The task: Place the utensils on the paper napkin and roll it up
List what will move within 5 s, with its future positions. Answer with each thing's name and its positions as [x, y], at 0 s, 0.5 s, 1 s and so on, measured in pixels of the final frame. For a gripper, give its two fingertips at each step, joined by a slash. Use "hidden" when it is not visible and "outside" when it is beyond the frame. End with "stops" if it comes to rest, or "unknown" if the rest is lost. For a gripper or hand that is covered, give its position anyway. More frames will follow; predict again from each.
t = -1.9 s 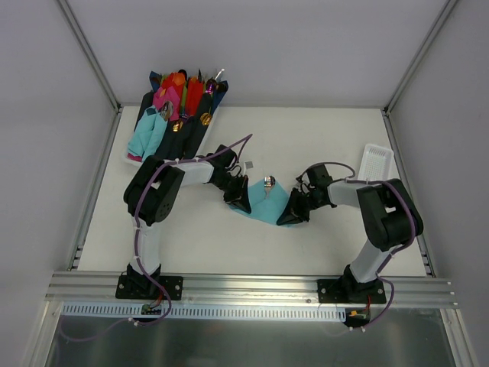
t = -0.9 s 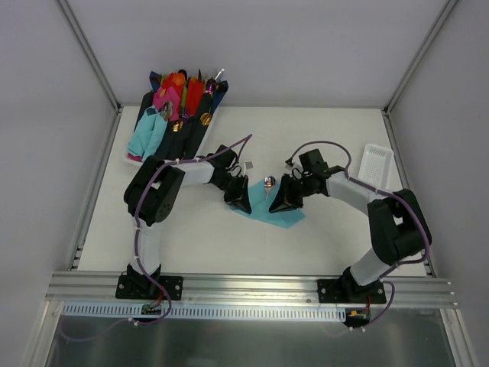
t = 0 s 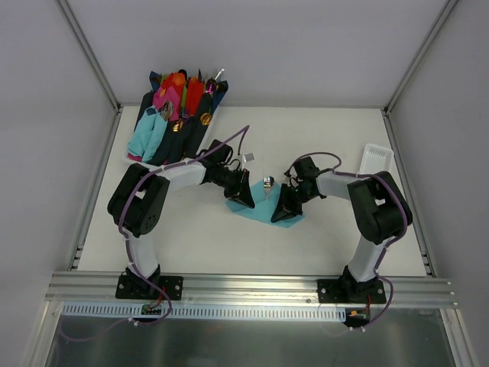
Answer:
robot's left gripper: [254, 206]/[255, 206] [254, 214]/[254, 214] [244, 213]/[245, 213] [252, 201]/[253, 200] [267, 210]/[268, 209] stops
robot's right gripper: [272, 220]/[273, 220] [272, 220]/[273, 220] [273, 220]/[274, 220] [276, 218]/[276, 218] [276, 216]/[276, 217] [276, 217]/[276, 217] [272, 209]/[273, 209] [269, 213]/[270, 214] [269, 209]/[274, 210] [290, 210]/[300, 214] [296, 213]/[307, 217]

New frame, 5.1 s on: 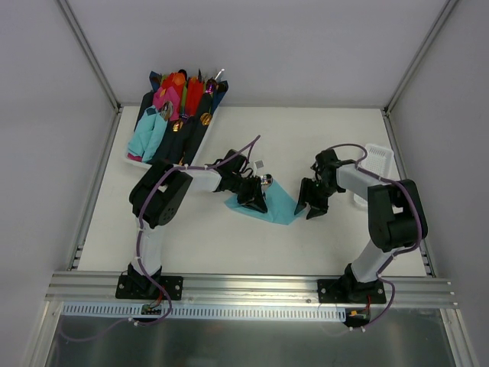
teal paper napkin: [266, 203] [264, 202] [262, 202] [254, 200] [254, 200] [252, 200] [252, 200] [251, 199] [250, 198] stops
robot's left gripper: [265, 211]/[267, 210] [265, 211]/[267, 210] [265, 211]/[267, 210] [265, 210]/[266, 210] [264, 209]/[266, 209] [261, 203]/[263, 203] [251, 205]/[253, 205] [251, 209]/[252, 209] [251, 209]/[252, 209] [250, 209]/[252, 208] [234, 194]/[236, 193]
robot's right gripper: [296, 213]/[306, 217] [285, 209]/[292, 213] [281, 206]/[285, 208] [272, 202]/[272, 202] [266, 205]/[266, 205] [266, 206]/[266, 206] [266, 206]/[266, 206] [264, 204]/[264, 204] [256, 198]/[256, 198] [250, 198]/[257, 204] [244, 192]/[255, 202]

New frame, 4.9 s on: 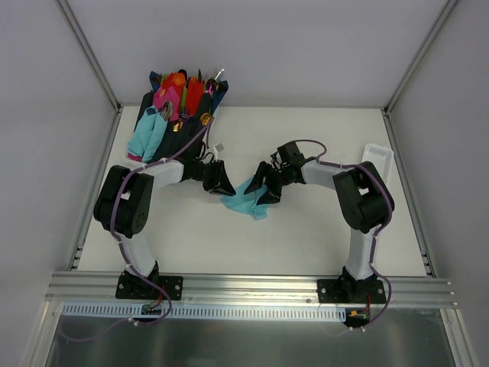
robot's left gripper: [234, 194]/[236, 193] [235, 203]/[237, 202] [239, 205]/[240, 204] [238, 206]/[240, 205] [242, 198]/[243, 197] [242, 200]/[243, 199] [244, 193]/[245, 192] [242, 195]/[243, 194] stops
robot's right gripper: [245, 193]/[256, 203] [243, 189]/[252, 199] [240, 187]/[250, 198] [238, 184]/[248, 196] [238, 184]/[247, 196] [238, 184]/[247, 196] [238, 184]/[247, 196] [238, 183]/[247, 195] [242, 191]/[245, 195] [245, 184]/[245, 184] [248, 199]/[248, 199]

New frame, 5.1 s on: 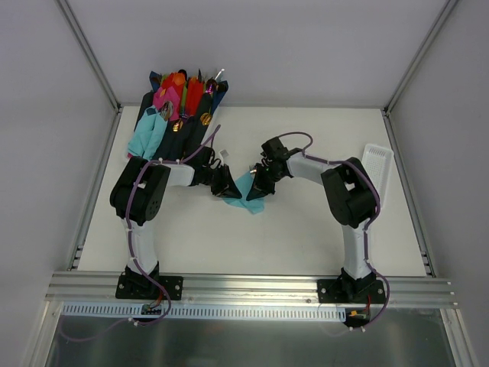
robot's left gripper: [241, 196]/[241, 196] [241, 196]/[241, 196] [241, 196]/[241, 196] [241, 196]/[241, 196] [241, 196]/[241, 196] [241, 196]/[241, 196] [241, 196]/[241, 196] [241, 197]/[241, 196] [241, 197]/[241, 196] [251, 196]/[252, 195] [253, 205]/[254, 205]
robot's right gripper: [249, 199]/[249, 199] [247, 196]/[247, 196] [246, 189]/[246, 189] [249, 196]/[250, 196] [249, 194]/[251, 194] [251, 196]/[252, 196] [248, 193]/[253, 195] [250, 182]/[250, 182] [253, 197]/[253, 197] stops

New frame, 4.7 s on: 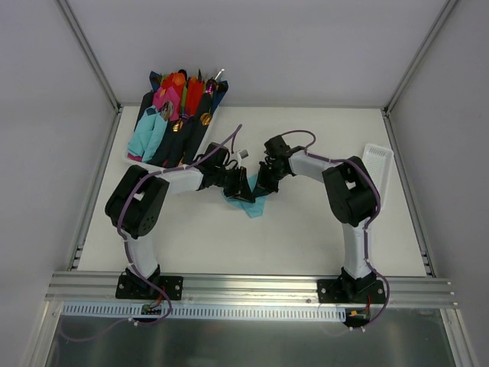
teal paper napkin: [249, 195] [250, 195] [251, 196] [252, 197] [252, 197] [252, 198] [252, 198] [253, 199] [254, 201] stops
robot's left gripper: [254, 201]/[255, 200] [253, 206]/[254, 205] [249, 205]/[249, 205] [247, 207]/[247, 207] [246, 207]/[246, 207] [232, 186]/[236, 186] [225, 187]/[232, 187] [236, 185]/[239, 185] [241, 182]/[241, 182] [255, 197]/[255, 197] [255, 206]/[255, 206]
robot's right gripper: [253, 197]/[253, 197] [252, 198]/[252, 198] [254, 197]/[254, 197] [256, 180]/[257, 180] [260, 192]/[260, 192] [262, 197]/[262, 197] stops

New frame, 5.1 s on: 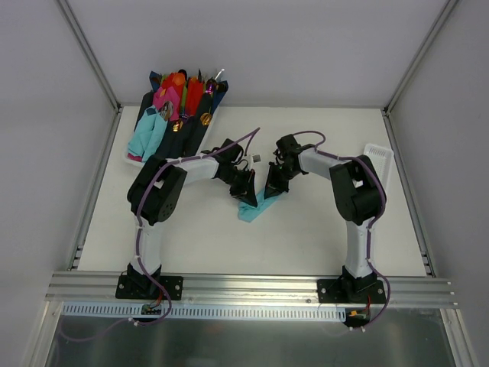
robot's left gripper: [255, 205]/[255, 205] [255, 205]/[255, 205] [255, 205]/[255, 205] [256, 203]/[256, 203] [263, 213]/[263, 213] [264, 219]/[264, 219] [264, 220]/[264, 220] [264, 220]/[264, 220] [259, 209]/[267, 211] [254, 212]/[258, 213] [255, 222]/[255, 222]
robot's right gripper: [263, 198]/[263, 198] [266, 194]/[267, 195] [270, 196]/[271, 196] [271, 199]/[271, 199] [271, 200]/[271, 200] [271, 201]/[271, 201] [277, 192]/[278, 193] [268, 205]/[268, 205] [266, 210]/[266, 210] stops

